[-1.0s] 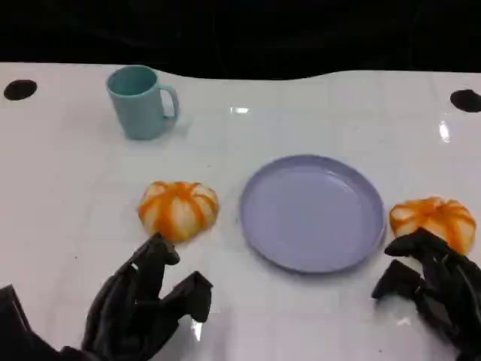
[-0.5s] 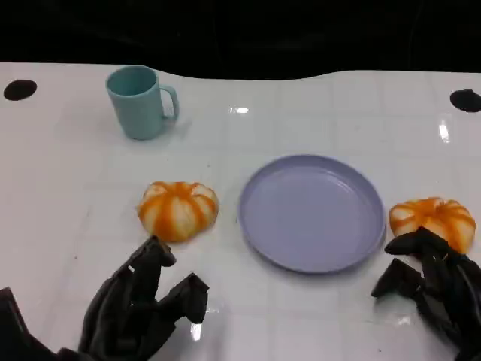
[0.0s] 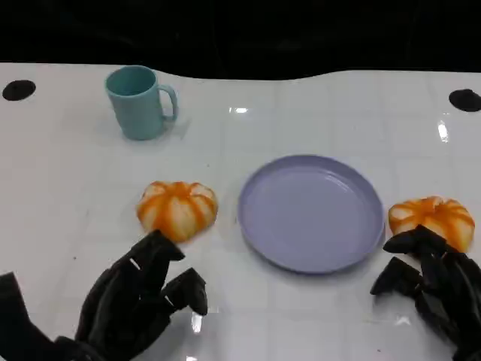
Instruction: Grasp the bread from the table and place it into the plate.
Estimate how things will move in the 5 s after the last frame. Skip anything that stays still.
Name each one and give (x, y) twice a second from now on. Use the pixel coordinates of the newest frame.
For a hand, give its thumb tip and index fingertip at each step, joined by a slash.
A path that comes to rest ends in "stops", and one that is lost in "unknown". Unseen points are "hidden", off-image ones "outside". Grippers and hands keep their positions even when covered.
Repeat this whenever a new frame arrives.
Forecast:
orange-striped round bread: (178, 211) (178, 211) (178, 211) (178, 211) (178, 211) (180, 208) (187, 187) (188, 158) (229, 132) (299, 146) (314, 175)
left robot hand: (202, 312)/(181, 256) (209, 235)/(212, 173) (202, 232)/(204, 173) (195, 230)/(196, 172) (188, 228)/(188, 172) (186, 220)/(183, 176) (190, 204)/(192, 176) (189, 176)/(190, 148) (224, 154)/(231, 120) (284, 163)/(300, 130) (303, 187)/(317, 162)

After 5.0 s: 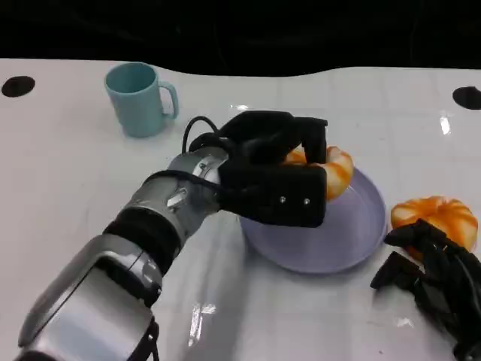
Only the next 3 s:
orange-striped round bread: (314, 175) (308, 208) (306, 219) (306, 224) stops
left robot hand: (303, 187)/(317, 162) (302, 200)/(323, 163) (299, 197)/(320, 149) (291, 188)/(311, 130) (268, 165)/(294, 109) (255, 188)/(237, 129) (220, 260)/(187, 206)

